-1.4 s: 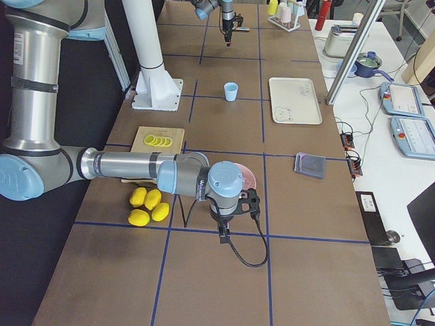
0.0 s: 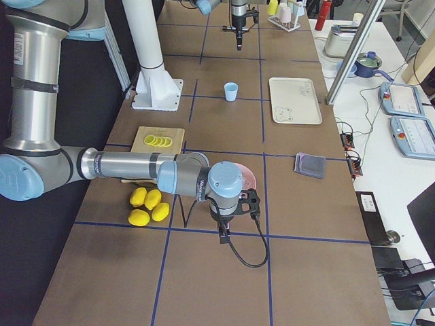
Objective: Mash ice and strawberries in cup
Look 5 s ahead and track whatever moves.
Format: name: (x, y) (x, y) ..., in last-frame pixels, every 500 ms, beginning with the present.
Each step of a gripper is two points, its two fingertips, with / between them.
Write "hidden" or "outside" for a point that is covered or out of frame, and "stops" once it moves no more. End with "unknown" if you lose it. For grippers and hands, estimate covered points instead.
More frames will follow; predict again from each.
red strawberry: (239, 49) (234, 63) (228, 76) (228, 81) hidden hidden hidden hidden hidden hidden hidden
robot's left gripper: (240, 48)/(240, 50) (233, 67)/(234, 70) (228, 75)/(228, 78) (228, 77)/(229, 81) (229, 71)/(230, 81) (241, 50)/(239, 59) (258, 14)/(253, 22) outside/(247, 6) (251, 5)/(249, 12) (248, 15)/(246, 20) (245, 21)/(243, 27)

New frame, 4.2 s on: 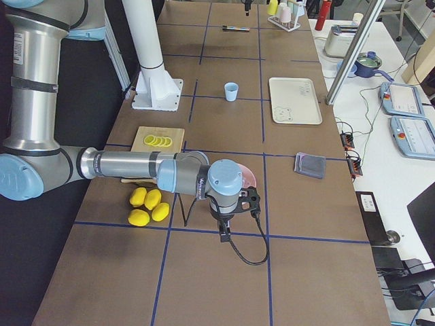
steel muddler with black tip: (236, 29) (236, 29) (236, 29) (236, 29) (236, 29) (243, 28) (251, 28) (247, 35) (242, 42) (238, 49) (236, 59)
robot's left gripper: (251, 8)/(249, 14) (246, 17)/(244, 23) (244, 23)/(242, 28) (243, 26)/(241, 31) (242, 29)/(241, 31) (246, 29)/(245, 30) (262, 25)/(260, 26) (262, 31)/(258, 31) (249, 43)/(244, 44) (243, 43)/(237, 45) (243, 53)/(237, 54)

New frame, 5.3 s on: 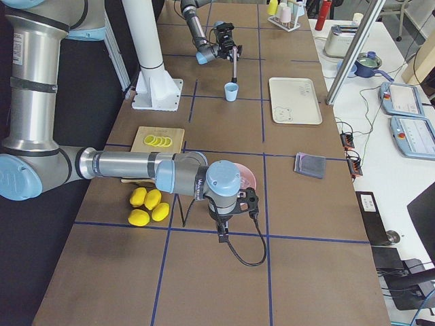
steel muddler with black tip: (235, 65) (231, 71) (230, 74) (233, 72) (237, 65) (239, 59) (240, 54) (243, 44) (252, 22) (252, 15) (249, 15)
robot's left gripper: (238, 59)/(233, 60) (234, 65)/(229, 66) (234, 69)/(229, 70) (234, 70)/(229, 71) (241, 59)/(236, 61) (245, 52)/(239, 54) (245, 51)/(240, 54) (250, 49)/(246, 52) (261, 24)/(258, 28) (261, 2)/(259, 6) (254, 5)/(254, 8)

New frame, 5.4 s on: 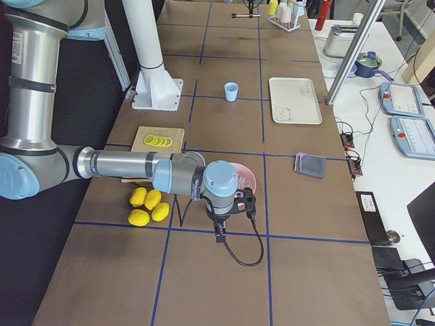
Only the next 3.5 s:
steel muddler with black tip: (245, 16) (241, 23) (238, 29) stops
robot's left gripper: (252, 15)/(252, 17) (247, 25)/(247, 27) (244, 28)/(244, 30) (246, 26)/(244, 32) (249, 18)/(245, 24) outside outside outside

